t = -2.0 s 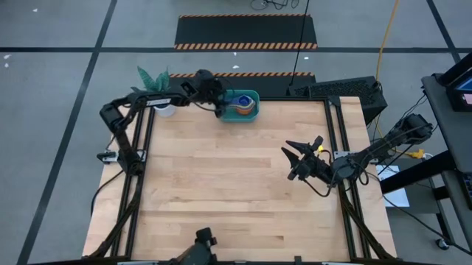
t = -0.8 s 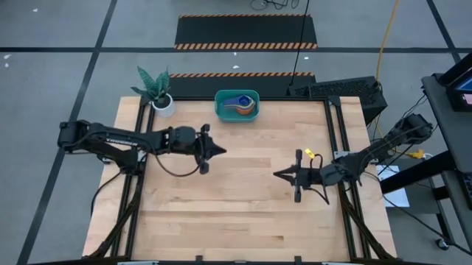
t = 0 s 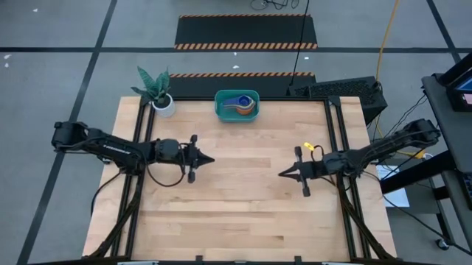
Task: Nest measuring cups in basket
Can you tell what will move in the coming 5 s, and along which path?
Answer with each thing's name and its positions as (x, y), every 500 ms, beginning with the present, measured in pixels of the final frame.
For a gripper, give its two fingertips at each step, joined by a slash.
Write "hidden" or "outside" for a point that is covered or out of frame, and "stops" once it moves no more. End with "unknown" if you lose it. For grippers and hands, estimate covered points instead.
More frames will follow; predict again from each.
robot's left gripper: (215, 160)/(215, 160) (210, 160)/(210, 160) (211, 159)/(211, 160) (211, 159)/(211, 159) (211, 159)/(211, 159) (211, 158)/(211, 158) (211, 157)/(211, 157) (209, 151)/(209, 152) (201, 151)/(201, 151) (196, 153)/(196, 153) (193, 155)/(193, 155)
robot's right gripper: (278, 174)/(278, 174) (288, 171)/(288, 171) (291, 165)/(291, 165) (293, 165)/(293, 165) (300, 167)/(300, 167) (297, 163)/(297, 163) (295, 160)/(295, 160) stops

